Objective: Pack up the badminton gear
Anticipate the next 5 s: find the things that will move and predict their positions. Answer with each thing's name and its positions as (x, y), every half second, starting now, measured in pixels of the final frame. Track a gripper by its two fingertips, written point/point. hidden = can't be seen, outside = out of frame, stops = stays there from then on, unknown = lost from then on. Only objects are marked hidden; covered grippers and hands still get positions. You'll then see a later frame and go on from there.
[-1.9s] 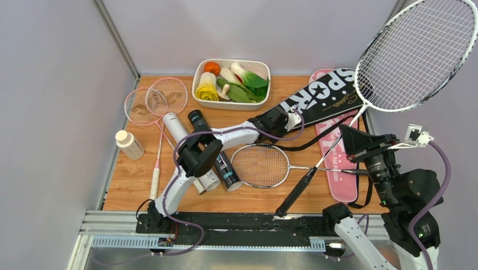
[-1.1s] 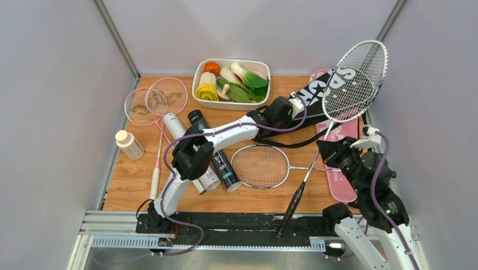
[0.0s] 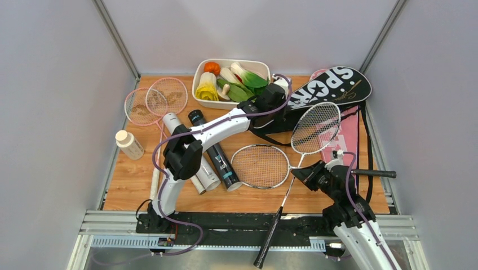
white racket with black handle: (300, 164) (291, 166) (295, 160) (304, 145) (313, 129) (312, 124) (310, 122) hidden hidden hidden hidden
black SPORT racket bag: (316, 98) (314, 99) (310, 104) (306, 108) (303, 112) (303, 113) (303, 115) (304, 118) (304, 120) (304, 119) (304, 116)
robot's left gripper: (284, 112)/(284, 112) (283, 118)/(283, 118) (284, 124)/(284, 124) (282, 132)/(282, 132) (281, 137)/(281, 137) (283, 138)/(283, 138) (280, 139)/(280, 139) (278, 145)/(278, 145) (277, 142)/(277, 142) (276, 142)/(276, 142) (274, 138)/(274, 138)
robot's right gripper: (292, 172)/(292, 172) (284, 171)/(284, 171) (288, 164)/(288, 164) (302, 146)/(302, 146) (309, 127)/(309, 127) (302, 124)/(302, 124) (303, 120)/(303, 120) (309, 115)/(309, 115) (309, 115)/(309, 115) (304, 109)/(305, 113) (298, 119)/(306, 127)

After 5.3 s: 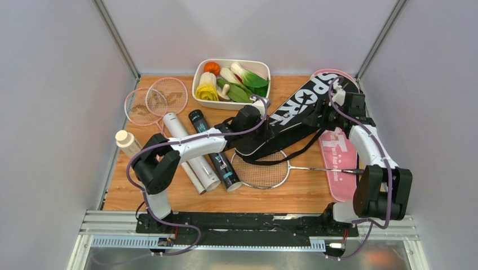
white racket with black handle: (299, 168) (299, 168) (299, 168) (299, 168) (301, 170) (302, 172) (302, 172) (302, 163) (302, 129) (301, 101) (302, 141)
black SPORT racket bag: (305, 113) (305, 110) (305, 109) (305, 108) (306, 108) (308, 106) (310, 104) (310, 104) (308, 106) stops
robot's left gripper: (273, 135)/(273, 135) (272, 136)/(272, 136) (273, 133)/(273, 133) (272, 131)/(272, 131) (274, 132)/(274, 132) (277, 126)/(277, 126) (282, 119)/(282, 119) (282, 120)/(282, 120) (274, 129)/(274, 129) (273, 126)/(273, 126) (271, 127)/(271, 127)
robot's right gripper: (303, 121)/(315, 124) (306, 151)/(317, 144) (295, 171)/(301, 161) (293, 172)/(295, 164) (293, 169)/(293, 168) (295, 172)/(295, 172) (294, 175)/(294, 174) (291, 165)/(292, 165) (292, 129)/(292, 129) (306, 93)/(306, 93) (311, 132)/(311, 133)

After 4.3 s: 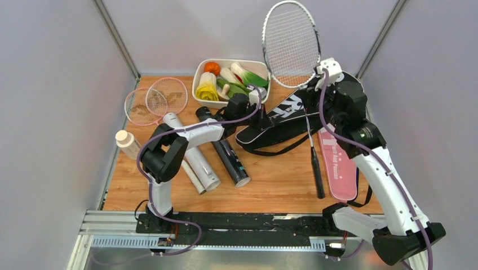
white racket with black handle: (301, 88) (302, 127) (302, 166) (301, 167) (301, 154) (305, 141) (301, 129) (298, 125) (297, 128) (297, 126) (298, 122)
black SPORT racket bag: (306, 109) (306, 109) (306, 109) (305, 109) (305, 111) (303, 113) (298, 114) stops
robot's left gripper: (274, 125)/(274, 125) (271, 128)/(271, 128) (272, 125)/(272, 125) (274, 125)/(274, 125) (275, 133)/(275, 133) (277, 136)/(277, 136) (275, 141)/(275, 141) (274, 143)/(274, 143) stops
robot's right gripper: (300, 91)/(300, 91) (309, 112)/(309, 112) (313, 158)/(313, 158) (309, 159)/(309, 159) (307, 146)/(307, 146) (311, 132)/(312, 132) (306, 123)/(306, 123) (296, 117)/(301, 122) (296, 130)/(301, 135) (291, 138)/(294, 141) (291, 135)/(291, 135)

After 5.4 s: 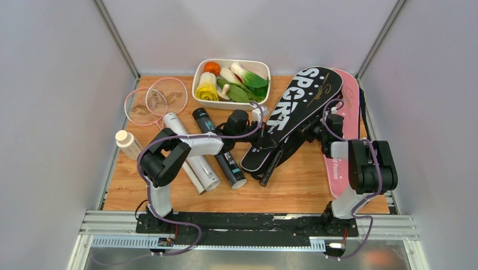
black SPORT racket bag: (296, 116) (294, 117) (293, 118) (291, 119) (292, 120) (292, 120) (292, 120) (292, 120) (292, 120) (295, 119) (313, 110)
robot's left gripper: (277, 146)/(277, 146) (277, 148)/(277, 148) (280, 151)/(280, 151) (280, 153)/(280, 153) (276, 153)/(281, 156) (276, 155)/(281, 158) (275, 158)/(280, 161) (276, 158)/(281, 161) (276, 158)/(281, 161) (278, 142)/(284, 146) (253, 112)/(266, 117)
robot's right gripper: (292, 126)/(292, 126) (295, 118)/(295, 118) (290, 117)/(290, 117) (288, 118)/(294, 126) (298, 122)/(311, 135) (300, 119)/(313, 132) (296, 124)/(307, 136) (294, 123)/(305, 135) (295, 127)/(300, 132) (301, 120)/(301, 120) (316, 107)/(316, 107)

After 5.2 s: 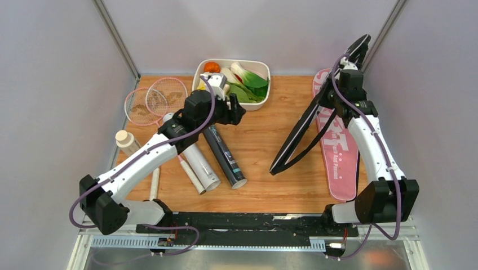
black SPORT racket bag: (320, 103) (303, 79) (277, 101) (259, 111) (260, 118) (263, 137) (261, 141) (262, 143) (265, 144) (274, 142) (271, 149)
robot's left gripper: (230, 107)/(245, 110) (201, 105)/(217, 103) (175, 71)/(191, 62) (178, 71)/(192, 61) (187, 75)/(201, 64) (191, 91)/(204, 81) (189, 94)/(201, 83) (192, 111)/(203, 100) (192, 111)/(200, 103) (198, 108)/(198, 108) (201, 114)/(201, 114)
robot's right gripper: (317, 97)/(317, 97) (299, 78)/(299, 78) (278, 93)/(278, 93) (273, 115)/(273, 114) (278, 120)/(278, 120) (276, 137)/(276, 136) (272, 146)/(272, 146) (270, 151)/(270, 151) (272, 151)/(272, 151) (276, 143)/(276, 143) (271, 151)/(278, 137)

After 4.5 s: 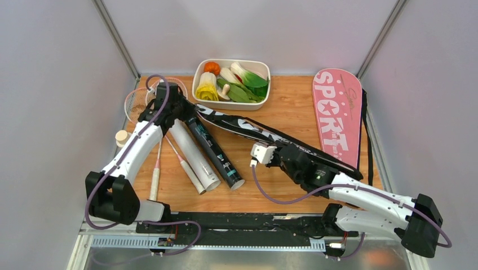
black SPORT racket bag: (275, 142) (271, 149) (274, 154) stops
robot's left gripper: (198, 108)/(198, 108) (201, 115)/(201, 115) (203, 117)/(204, 117) (204, 121)/(207, 117) stops
robot's right gripper: (276, 142)/(276, 142) (269, 152)/(277, 138) (228, 147)/(235, 139) (224, 144)/(235, 133) (220, 141)/(232, 127) (226, 132)/(233, 124) (227, 137)/(235, 127) (230, 133)/(231, 131) (225, 132)/(231, 124) (223, 131)/(233, 128) (221, 147)/(230, 145)

